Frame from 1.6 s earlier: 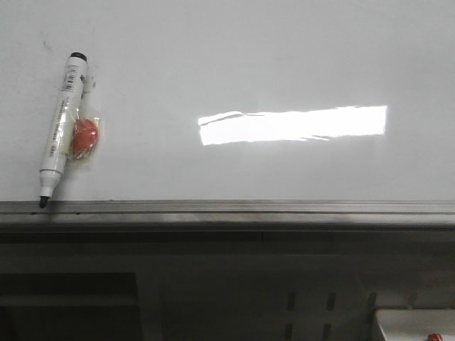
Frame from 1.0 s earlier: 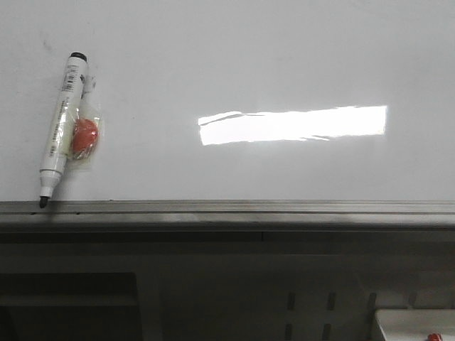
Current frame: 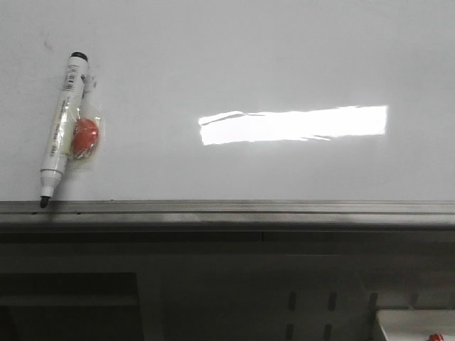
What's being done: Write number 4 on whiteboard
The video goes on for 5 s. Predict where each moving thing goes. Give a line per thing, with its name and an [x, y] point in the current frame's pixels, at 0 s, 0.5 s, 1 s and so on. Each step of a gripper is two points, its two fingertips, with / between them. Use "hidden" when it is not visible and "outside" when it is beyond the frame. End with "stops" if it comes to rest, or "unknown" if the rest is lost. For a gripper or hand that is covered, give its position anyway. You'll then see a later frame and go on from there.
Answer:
white marker with taped red magnet: [64, 128] [64, 128] [64, 128] [64, 128] [64, 128] [66, 128] [85, 117] [126, 81] [135, 76] [141, 52] [146, 9]
left gripper: outside outside outside outside outside [66, 136]/[11, 104] [88, 160]/[63, 142] [118, 136]/[94, 105] [136, 129]/[110, 92] [104, 115]/[78, 73] [23, 94]/[0, 46]
right gripper: outside outside outside outside outside outside outside [259, 30]/[292, 24] [184, 37]/[218, 33] [147, 40]/[181, 38] outside

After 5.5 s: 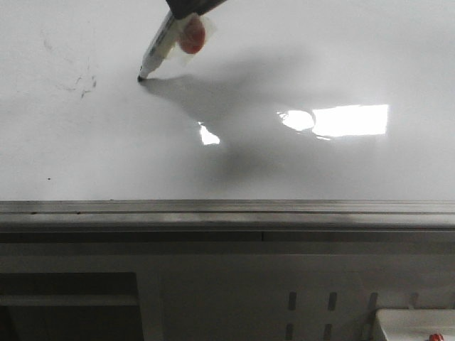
white marker with taped red magnet: [172, 30] [187, 50] [199, 5] [206, 63] [141, 97] [90, 63] [59, 63] [32, 83] [36, 104] [37, 106] [38, 108]
left gripper: outside outside outside outside [77, 97]/[36, 45] [85, 102]/[47, 57] [76, 110]/[42, 82] [53, 121]/[20, 99] [58, 136]/[25, 94] outside outside
right gripper: [175, 12]/[195, 9] [186, 42]/[208, 39] outside [208, 44]/[230, 40] [139, 73]/[169, 68] [86, 33]/[122, 29] [74, 25]/[111, 20] outside outside outside outside

